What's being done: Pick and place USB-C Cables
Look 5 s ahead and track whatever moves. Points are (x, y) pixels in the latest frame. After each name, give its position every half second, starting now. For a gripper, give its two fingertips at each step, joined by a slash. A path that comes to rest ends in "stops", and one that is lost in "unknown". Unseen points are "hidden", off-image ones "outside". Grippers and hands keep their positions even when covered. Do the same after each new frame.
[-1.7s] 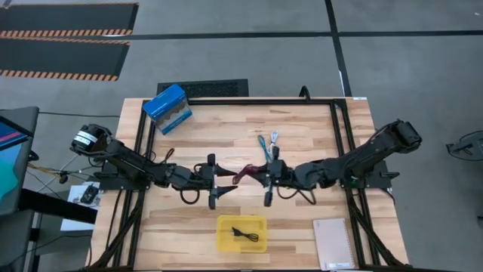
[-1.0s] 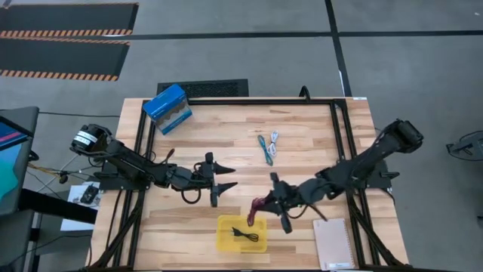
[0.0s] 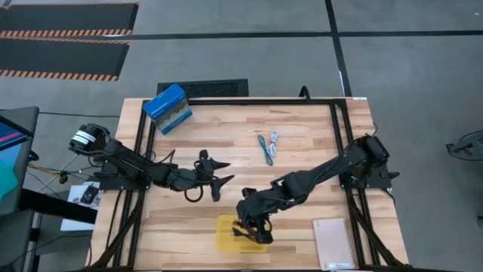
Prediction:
red coiled cable: (240, 224) (239, 223) (238, 223) (238, 222) hidden hidden (246, 228) (250, 225) (248, 219) (248, 217) (246, 216)
yellow plastic tray: (241, 233) (241, 233) (241, 233) (241, 233) (241, 233) (241, 233) (243, 233) (249, 230) (248, 226) stops
robot's left gripper: (231, 164)/(235, 175) (229, 162)/(233, 172) (224, 159)/(229, 169) (213, 142)/(219, 150) (211, 143)/(217, 151) (211, 143)/(217, 151) (211, 143)/(217, 151) (211, 142)/(217, 150) (211, 142)/(217, 150) (211, 142)/(216, 150) (213, 147)/(217, 155)
robot's right gripper: (241, 227)/(241, 227) (240, 226)/(240, 226) (242, 227)/(242, 226) (239, 225)/(239, 224) (237, 233)/(237, 232) (239, 222)/(239, 221) (240, 223)/(240, 222) (240, 224)/(240, 222) (237, 218)/(238, 214) (233, 221)/(234, 214) (247, 204)/(247, 197)

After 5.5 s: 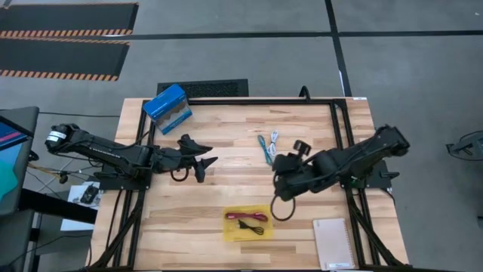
white coiled cable: (272, 144) (272, 144) (272, 144) (272, 144) (272, 144) (272, 144) (272, 144) (272, 144) hidden (236, 159) (237, 158)
teal coiled cable: (265, 150) (265, 150) (265, 150) (265, 150) (265, 150) hidden hidden hidden hidden (238, 146) (238, 146)
robot's left gripper: (213, 149)/(217, 157) (217, 144)/(220, 153) (241, 131)/(243, 141) (261, 130)/(262, 140) (261, 134)/(264, 143) (253, 143)/(257, 151) (270, 136)/(274, 145) (272, 143)/(274, 148) (250, 151)/(251, 153) (231, 150)/(231, 151) (231, 155)/(235, 163)
robot's right gripper: (278, 169)/(281, 162) (279, 170)/(284, 162) (276, 171)/(281, 164) (282, 189)/(287, 182) (286, 192)/(291, 186) (285, 193)/(290, 187) (286, 193)/(290, 187) (286, 192)/(290, 186) (285, 192)/(289, 186) (287, 195)/(290, 189) (287, 197)/(290, 191)

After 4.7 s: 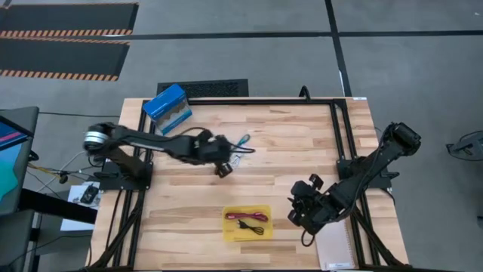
white coiled cable: (236, 159) (237, 157) (237, 157) (237, 156) (236, 156) (233, 159) (231, 158) (223, 161) (219, 173) (234, 181) (241, 178)
robot's left gripper: (224, 151)/(226, 154) (233, 157)/(238, 166) (232, 158)/(238, 166) (231, 163)/(233, 165) (233, 167)/(234, 167) (232, 164)/(232, 164) (236, 158)/(236, 158) (216, 174)/(216, 174) (215, 191)/(215, 191) (230, 191)/(230, 191) (236, 190)/(235, 191)
robot's right gripper: (287, 197)/(291, 191) (286, 197)/(290, 192) (286, 197)/(289, 191) (284, 193)/(288, 188) (283, 193)/(286, 188) (279, 185)/(283, 180) (275, 173)/(280, 168) (262, 183)/(267, 177) (242, 186)/(245, 175) stops

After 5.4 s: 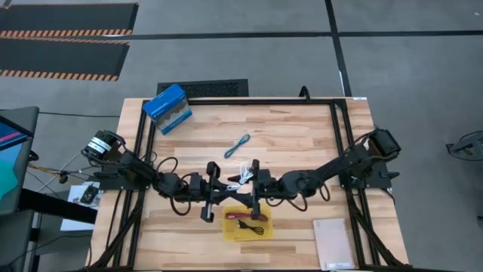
white coiled cable: (241, 178) (242, 178) (243, 178) (249, 168) (253, 174) (248, 193) hidden hidden hidden hidden (244, 228)
robot's left gripper: (237, 189)/(237, 190) (236, 191)/(236, 192) (236, 189)/(236, 189) (238, 191)/(238, 199) (233, 191)/(233, 200) (227, 187)/(228, 195) (222, 182)/(223, 189) (216, 176)/(218, 182) stops
robot's right gripper: (227, 194)/(228, 179) (231, 192)/(232, 178) (231, 183)/(232, 182) (237, 175)/(237, 174) (243, 180)/(244, 179) (243, 203)/(243, 202) (243, 214)/(243, 213) (250, 222)/(250, 221) (251, 226)/(250, 224) (250, 227)/(250, 224) (249, 229)/(249, 220)

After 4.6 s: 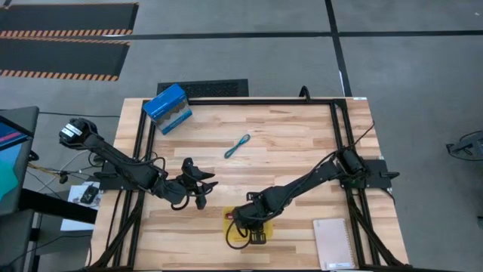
teal coiled cable: (238, 146) (238, 146) (238, 146) (238, 146) (238, 146) (239, 146) (237, 150) (233, 154) (224, 162) (216, 169) (211, 175)
robot's left gripper: (215, 176)/(218, 182) (215, 176)/(218, 182) (219, 162)/(223, 169) (223, 145)/(230, 155) (224, 143)/(232, 150) (226, 150)/(231, 154) (230, 156)/(231, 156) (227, 159)/(227, 159) (220, 180)/(220, 180) (208, 184)/(208, 184) (205, 184)/(205, 184)
robot's right gripper: (250, 227)/(250, 224) (250, 227)/(249, 218) (256, 211)/(256, 200) (269, 215)/(270, 201) (268, 213)/(270, 200) (264, 213)/(266, 200) (264, 215)/(267, 202) (262, 211)/(266, 198) (241, 214)/(244, 201) (225, 203)/(227, 190) (217, 189)/(219, 176)

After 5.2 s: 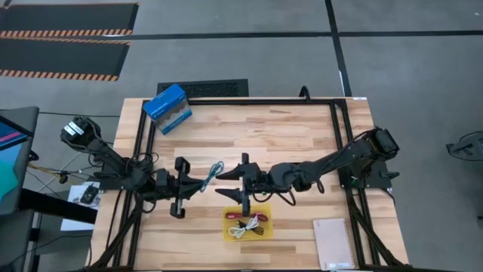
teal coiled cable: (212, 175) (215, 172) (222, 176) (225, 180) (227, 183) (234, 190) (248, 204) (250, 203) hidden hidden hidden
robot's left gripper: (206, 183)/(206, 183) (210, 181)/(210, 181) (215, 184)/(215, 184) (215, 183)/(215, 183) (218, 178)/(218, 185) (219, 181)/(219, 193) (219, 181)/(220, 191) stops
robot's right gripper: (215, 189)/(216, 177) (215, 188)/(215, 175) (214, 184)/(215, 172) (215, 178)/(215, 177) (216, 178)/(216, 178) (230, 192)/(230, 192) (252, 218)/(252, 217) stops

